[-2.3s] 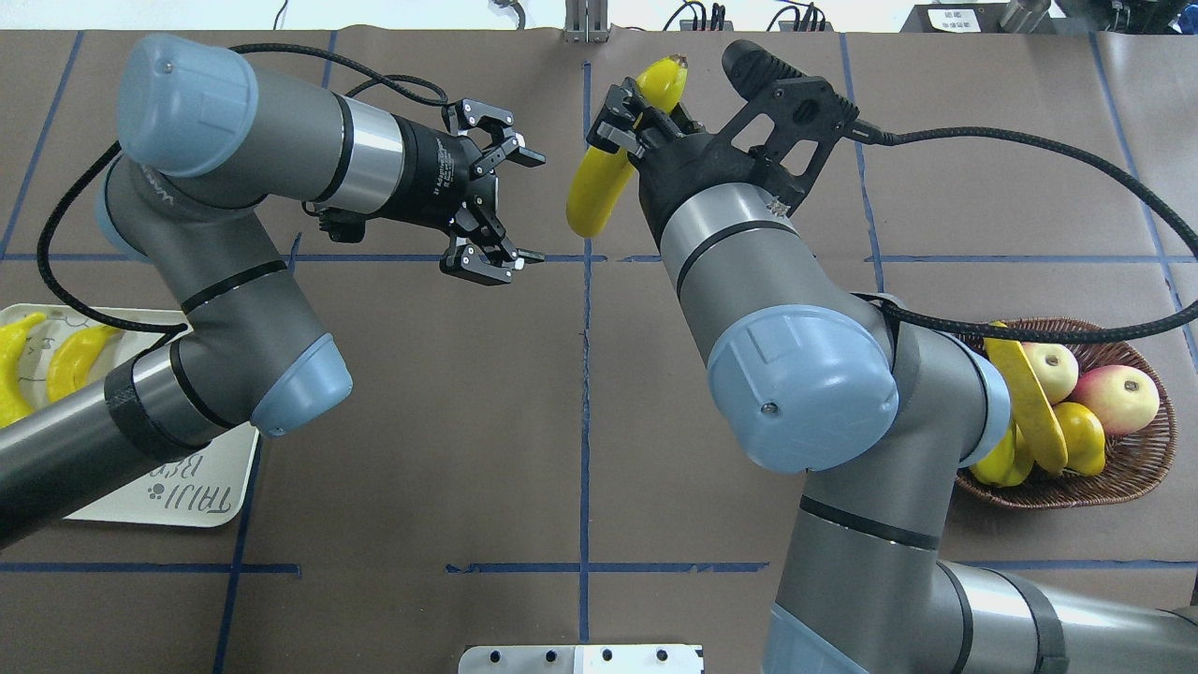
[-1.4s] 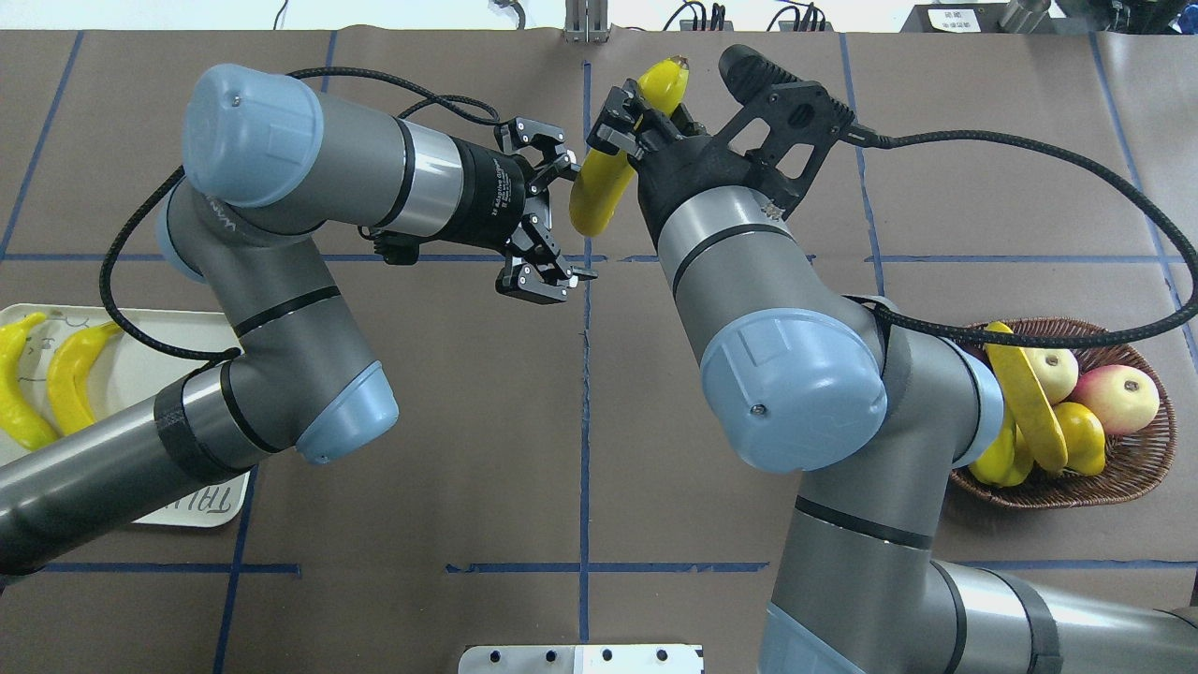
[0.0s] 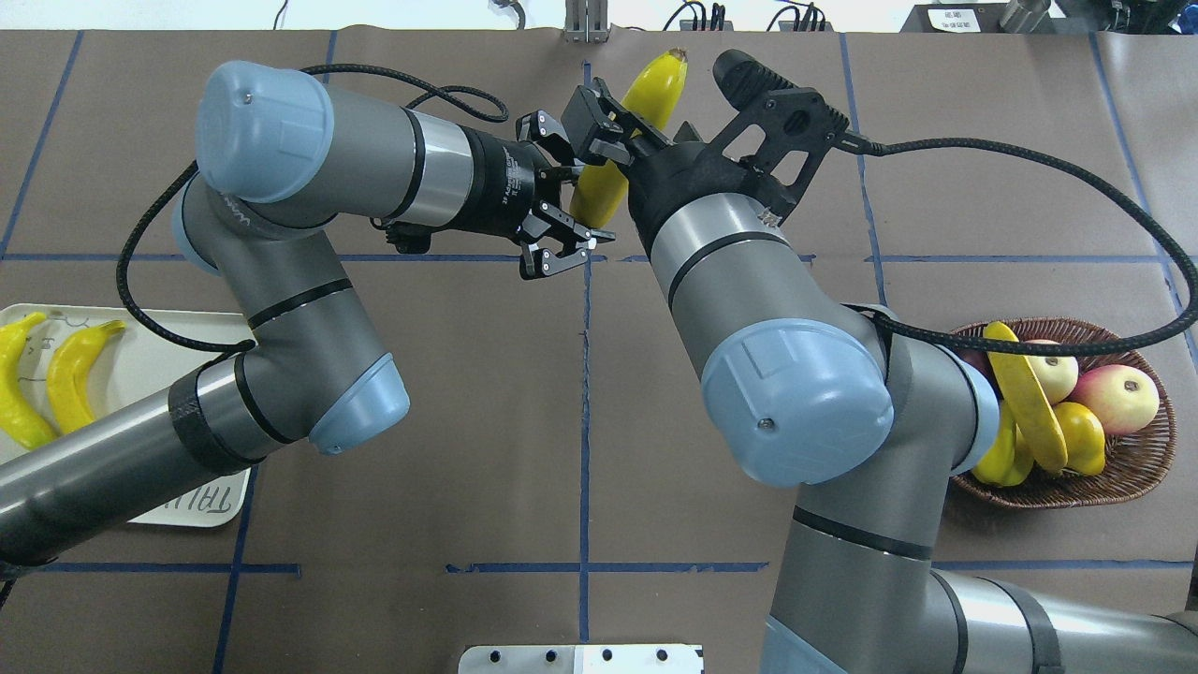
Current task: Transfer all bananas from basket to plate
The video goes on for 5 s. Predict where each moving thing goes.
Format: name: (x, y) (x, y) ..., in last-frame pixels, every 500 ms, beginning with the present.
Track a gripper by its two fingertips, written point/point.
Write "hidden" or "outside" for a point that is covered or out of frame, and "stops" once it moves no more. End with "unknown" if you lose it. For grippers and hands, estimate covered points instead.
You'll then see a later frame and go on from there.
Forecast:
bright yellow banana: (625, 139) (587, 113) (502, 145) (385, 217) (268, 289) (136, 357) (128, 385) (131, 415) stops
robot's left gripper: (605, 234)/(603, 190) (566, 188)/(564, 147) (476, 230)/(488, 193) (356, 257)/(377, 230) (199, 289)/(226, 273) (96, 318)/(129, 307) (99, 354)/(133, 346) (87, 367)/(132, 362) (67, 374)/(140, 368) (78, 350)/(153, 336) (94, 336)/(171, 321)
robot's right gripper: (599, 92)/(674, 128) (634, 120)/(723, 161) (718, 176)/(813, 197) (838, 204)/(935, 208) (924, 229)/(1016, 227) (948, 233)/(1035, 234) (954, 248)/(1041, 249) (959, 252)/(1045, 254) (994, 277)/(1079, 272) (1041, 320)/(1125, 311) (1001, 346)/(1076, 334)

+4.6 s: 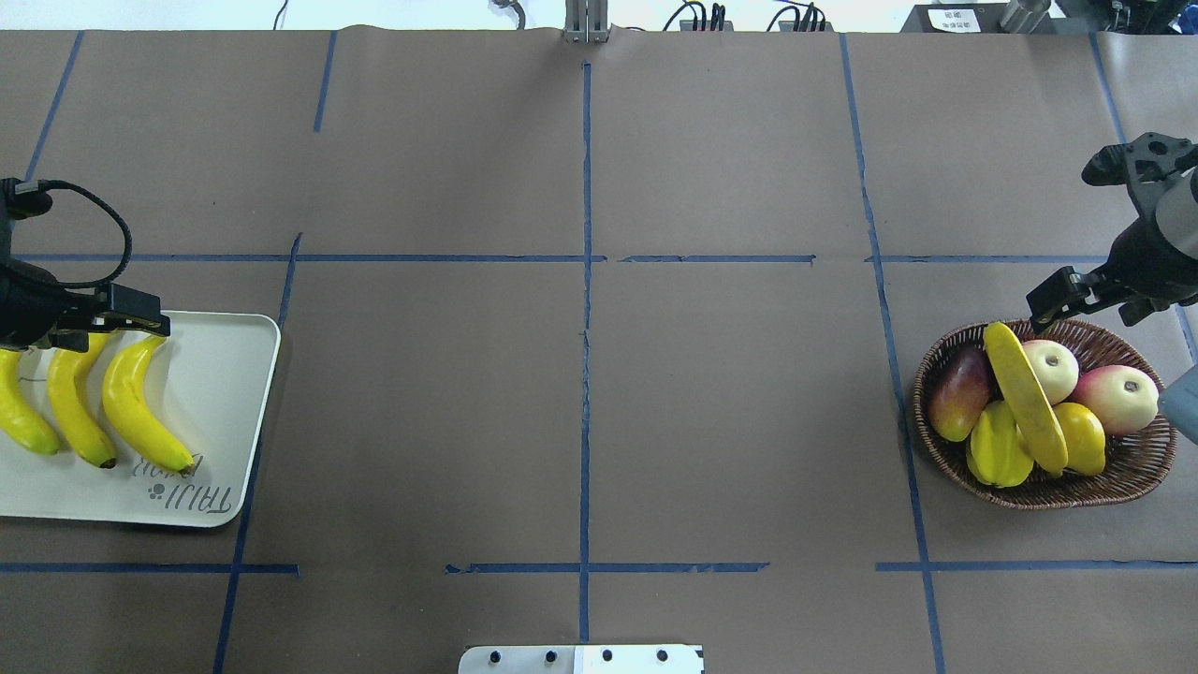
darker yellow banana: (1026, 395) (1026, 395) (1028, 397) (1031, 393) (1028, 377) (942, 288) (855, 199) (769, 141) (684, 112) (642, 102) (618, 108)
robot's left gripper: (86, 342)/(162, 328) (95, 335)/(172, 320) (95, 333)/(172, 318) (96, 332)/(173, 317) (98, 331)/(175, 316) (108, 330)/(185, 314) (202, 304)/(279, 268) (311, 276)/(371, 206) (408, 242)/(438, 155) (467, 256)/(494, 166) (521, 253)/(548, 163)
robot's right gripper: (1036, 326)/(1119, 317) (992, 354)/(1066, 341) (983, 374)/(1054, 360) (984, 379)/(1037, 367) (998, 358)/(1035, 350) (981, 318)/(1022, 311) (855, 190)/(899, 191) (723, 118)/(768, 120) (651, 99)/(699, 102) (601, 89)/(651, 93) (585, 102)/(636, 105)

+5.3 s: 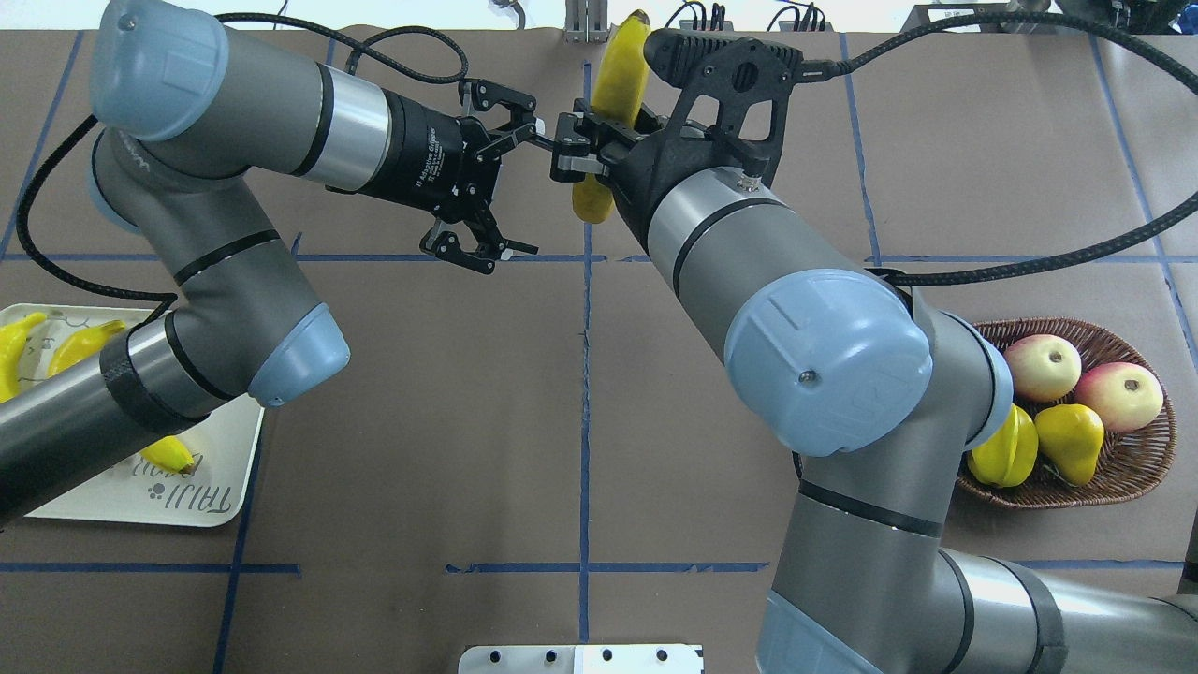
darker yellow banana: (610, 116) (609, 117) (607, 118) (603, 118) (599, 118) (594, 116) (562, 128) (517, 165) (469, 206) (353, 275) (239, 346)
robot's left gripper: (531, 245)/(556, 154) (552, 249)/(571, 157) (573, 258)/(591, 164) (597, 237)/(603, 193) (598, 232)/(602, 190) (592, 229)/(596, 187) (552, 226)/(559, 188) (480, 248)/(495, 215) (415, 262)/(437, 236) (296, 287)/(323, 273) (195, 317)/(225, 309)
robot's right gripper: (580, 111)/(631, 113) (577, 113)/(628, 115) (573, 113)/(625, 115) (571, 116)/(622, 118) (553, 127)/(627, 130) (549, 134)/(655, 137) (624, 153)/(730, 152) (755, 126)/(859, 121) (890, 122)/(995, 108) (959, 129)/(1062, 123) (986, 148)/(1085, 141)

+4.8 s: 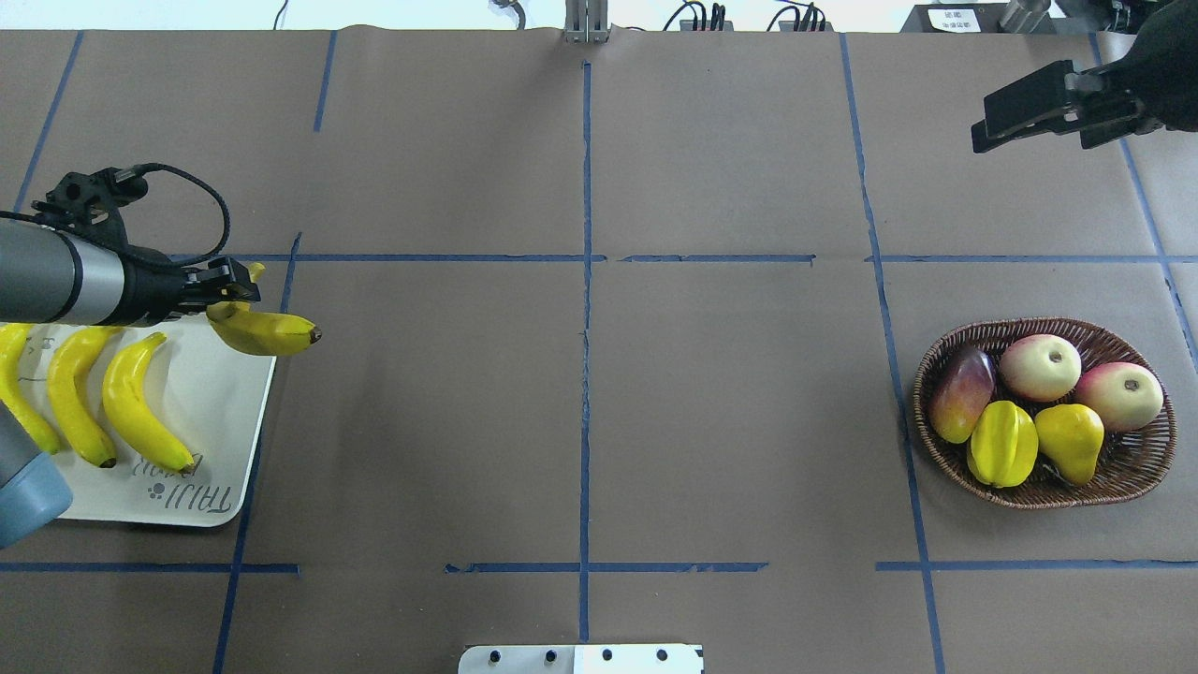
darker yellow banana: (256, 326) (219, 368) (196, 386) (191, 386) stops
robot's left gripper: (226, 303)/(255, 293) (175, 331)/(206, 325) (148, 346)/(180, 342) (121, 343)/(166, 341) (96, 341)/(174, 342) (69, 322)/(148, 329) outside/(29, 281) outside outside outside outside
robot's right gripper: (977, 142)/(1077, 137) (989, 150)/(1088, 143) (987, 151)/(1086, 144) (985, 151)/(1084, 143) (988, 148)/(1087, 141) (1001, 147)/(1098, 140) (1076, 169)/(1170, 145) (1192, 173)/outside outside outside outside

